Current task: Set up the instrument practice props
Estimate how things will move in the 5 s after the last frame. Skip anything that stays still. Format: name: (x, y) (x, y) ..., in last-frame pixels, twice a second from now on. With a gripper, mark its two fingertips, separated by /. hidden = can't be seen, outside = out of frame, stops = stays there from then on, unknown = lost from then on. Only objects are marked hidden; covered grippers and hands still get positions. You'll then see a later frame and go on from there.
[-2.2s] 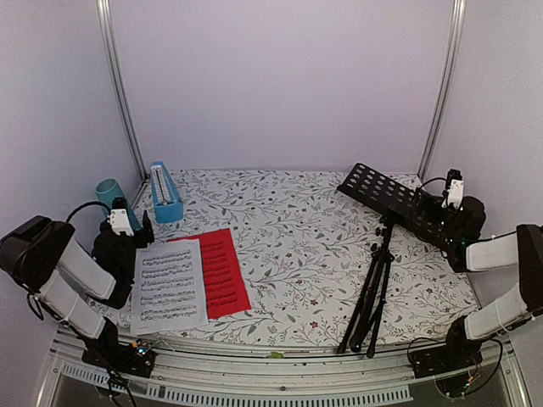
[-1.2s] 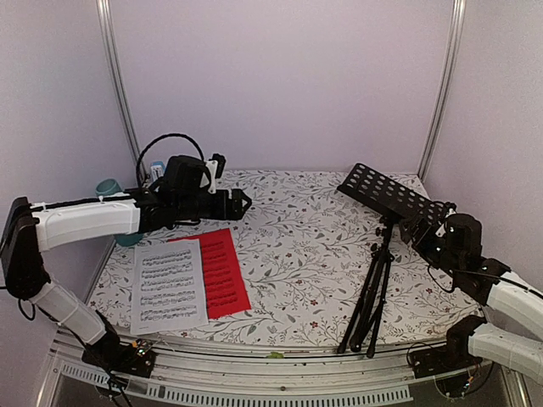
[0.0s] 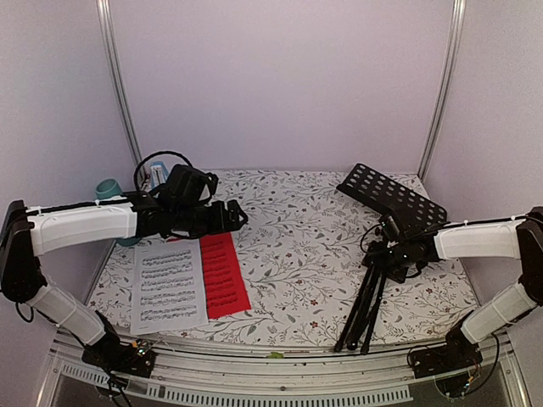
black music stand: (384, 240) (353, 236) (322, 233) (299, 218) (290, 202) (300, 177) (309, 148) (318, 119) (321, 110) (321, 115) (323, 118)
robot's left gripper: (217, 226)/(246, 219) (238, 237)/(261, 227) (257, 242)/(270, 228) (276, 211)/(285, 198) (279, 205)/(287, 192) (298, 181)/(300, 178) (304, 165)/(308, 164) (314, 129)/(319, 129) (318, 114)/(324, 115) (316, 118)/(322, 119) (317, 105)/(322, 106)
robot's right gripper: (363, 262)/(385, 273) (358, 263)/(367, 266) (330, 254)/(338, 256) (310, 245)/(316, 248) (305, 238)/(308, 242) (304, 235)/(307, 236) (320, 176)/(336, 174) (323, 189)/(347, 187) (314, 203)/(341, 202) (334, 198)/(361, 199) (313, 221)/(346, 216)

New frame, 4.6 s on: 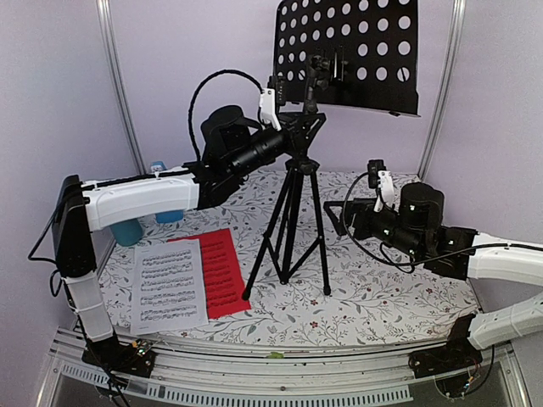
black music stand: (321, 117) (324, 118) (327, 119) (331, 120) (340, 124) (342, 126) (337, 128) stops
robot's left gripper: (316, 113)/(321, 115) (318, 107)/(323, 108) (323, 116)/(329, 118) (327, 115)/(333, 117) (336, 120)/(342, 123) (336, 126)/(341, 130) (330, 129)/(335, 132) stops
robot's right gripper: (324, 206)/(353, 203) (321, 217)/(354, 214) (339, 222)/(369, 221) (340, 224)/(368, 223) (341, 231)/(369, 229) (336, 230)/(362, 222) (334, 219)/(358, 207) (319, 181)/(348, 177) (319, 187)/(351, 185) (329, 188)/(358, 182) (323, 212)/(350, 202)

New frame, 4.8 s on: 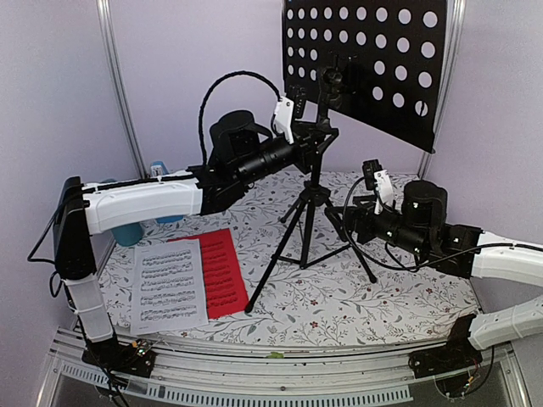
robot's right gripper: (326, 210)/(354, 200) (319, 210)/(348, 198) (309, 205)/(338, 190) (319, 200)/(329, 195) (320, 199)/(329, 196) (320, 203)/(330, 208) (335, 196)/(356, 193) (313, 210)/(335, 192) (318, 192)/(348, 177) (330, 189)/(359, 182) (328, 198)/(356, 186)

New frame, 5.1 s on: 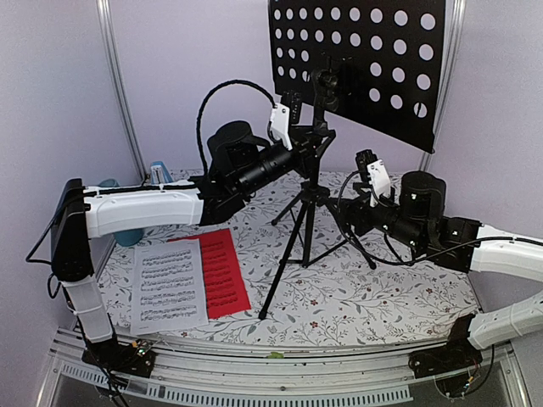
black music stand: (331, 128) (331, 128) (333, 128) (336, 129) (339, 130) stops
robot's left gripper: (326, 129)/(332, 132) (326, 129)/(332, 132) (329, 129)/(335, 132) (331, 130)/(336, 133) (334, 130)/(339, 133) (335, 130)/(340, 133) stops
robot's right gripper: (326, 200)/(354, 187) (315, 198)/(345, 182) (325, 195)/(353, 187) (329, 195)/(345, 194) (334, 193)/(351, 196) (337, 192)/(346, 194) (342, 193)/(349, 195) (352, 224)/(359, 225) (339, 204)/(357, 198) (329, 199)/(350, 188) (331, 199)/(343, 192)

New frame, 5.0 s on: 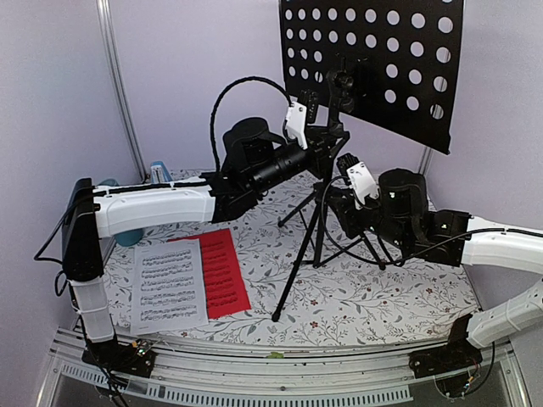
robot's right gripper: (330, 200)/(344, 192) (331, 200)/(338, 199) (333, 202)/(336, 207) (329, 197)/(336, 216) (342, 188)/(361, 189) (337, 202)/(355, 188) (331, 214)/(346, 198) (329, 209)/(342, 196) (334, 205)/(341, 199) (334, 201)/(342, 199) (333, 198)/(338, 199)

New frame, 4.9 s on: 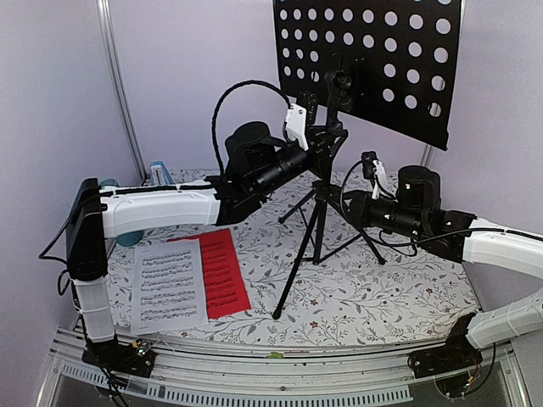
robot's right gripper: (333, 198)/(339, 199) (331, 196)/(334, 200) (340, 182)/(348, 196) (347, 201)/(364, 200) (332, 213)/(349, 194) (330, 210)/(344, 190) (326, 201)/(336, 184) (326, 199)/(332, 189) (327, 198)/(335, 192) (326, 197)/(333, 199) (328, 197)/(331, 204)

